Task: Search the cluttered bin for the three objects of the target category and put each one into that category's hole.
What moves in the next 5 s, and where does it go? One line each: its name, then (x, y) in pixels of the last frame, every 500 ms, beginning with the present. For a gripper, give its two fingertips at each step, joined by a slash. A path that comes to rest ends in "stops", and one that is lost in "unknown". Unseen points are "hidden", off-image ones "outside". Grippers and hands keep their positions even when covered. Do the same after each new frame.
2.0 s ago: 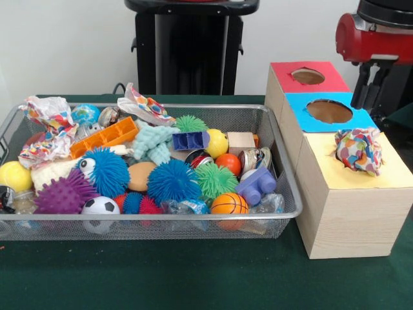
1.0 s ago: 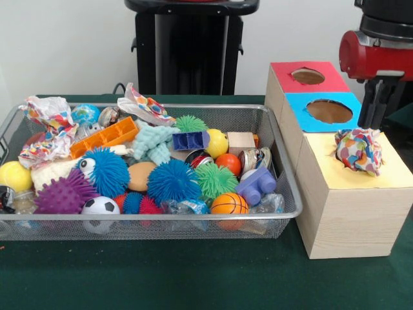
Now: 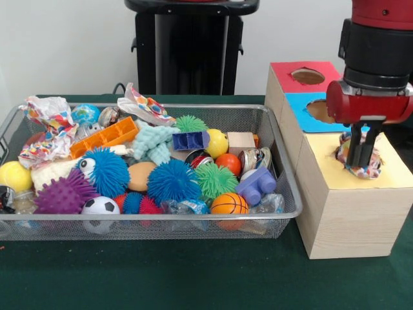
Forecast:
crumpled polka-dot paper: (359, 156) (362, 156) (366, 156) (365, 155) (359, 159) (358, 159) (357, 163) (356, 173) hidden hidden hidden
gripper: (355, 163)/(355, 163) (356, 172)/(356, 172) (358, 173)/(358, 173) (361, 172)/(361, 172) (355, 166)/(355, 166) (352, 166)/(352, 166) (350, 168)/(350, 168) (343, 189)/(343, 189) (349, 193)/(349, 193) (355, 170)/(355, 170) (371, 87)/(371, 87)

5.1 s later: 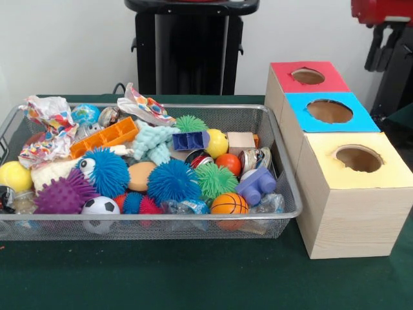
gripper: (374, 73)/(374, 73) (307, 94)/(307, 94) (232, 121)/(232, 121) (243, 121)/(243, 121) (261, 116)/(261, 116) (264, 117)/(264, 117) (264, 103)/(264, 103) (254, 95)/(254, 95) (214, 96)/(214, 96) (192, 98)/(192, 98) (208, 98)/(186, 101)

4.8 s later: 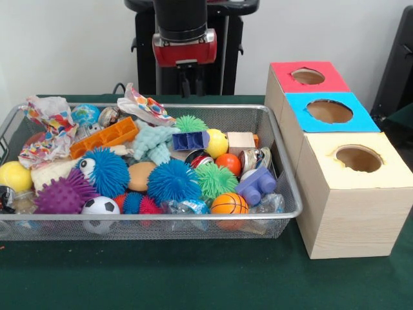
gripper: (197, 99)/(189, 100) (212, 98)/(189, 101) (209, 96)/(186, 99) (183, 98)/(160, 100) (161, 105)/(136, 107) (153, 115)/(128, 117) (167, 124)/(144, 127) (175, 111)/(152, 115) (165, 99)/(143, 102) (158, 101)/(137, 104) (161, 110)/(141, 114)

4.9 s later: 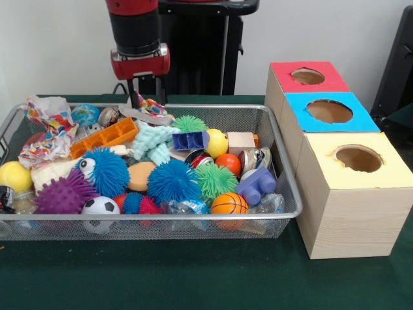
crumpled polka-dot paper: (146, 110) (153, 114) (157, 116) (156, 115) (169, 91) (196, 63) (258, 62) (289, 63) (295, 66) (299, 73) (305, 73)
gripper: (159, 107)/(139, 111) (170, 118)/(150, 122) (165, 124)/(165, 124) (164, 123)/(164, 123) (167, 93)/(167, 93) (211, 59)/(211, 59) (270, 61)/(270, 61) (294, 61)/(294, 61) (298, 64)/(298, 64) (302, 74)/(302, 74) (308, 73)/(308, 73)

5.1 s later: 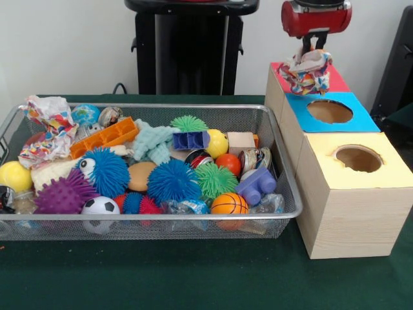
crumpled polka-dot paper: (306, 72) (320, 65) (334, 71) (344, 97) (350, 117) (360, 129) (369, 137) (369, 144) (366, 148) (359, 149) (356, 153)
gripper: (309, 70)/(309, 70) (318, 57)/(318, 57) (339, 71)/(339, 71) (346, 94)/(346, 94) (351, 119)/(351, 119) (359, 131)/(359, 131) (371, 136)/(371, 136) (373, 142)/(373, 142) (369, 148)/(369, 148) (358, 148)/(358, 148) (355, 155)/(355, 155)

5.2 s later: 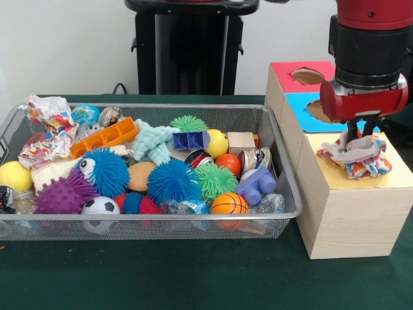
crumpled polka-dot paper: (356, 155) (359, 156) (361, 156) (361, 162) (359, 170) (359, 168) (357, 164) (356, 163) (356, 162) (357, 147) (357, 117)
wooden sorting box with three holes: (340, 161) (340, 161) (340, 161) (340, 161) (339, 161) (339, 161) (339, 161) (338, 160) (338, 160) (338, 153) (339, 141)
gripper: (355, 160)/(355, 160) (356, 167)/(356, 167) (357, 171)/(357, 171) (344, 186)/(344, 186) (345, 194)/(345, 194) (343, 191)/(343, 191) (342, 175)/(342, 175) (361, 166)/(342, 168) (361, 164)/(341, 166) (361, 155)/(340, 157) (361, 121)/(340, 122)

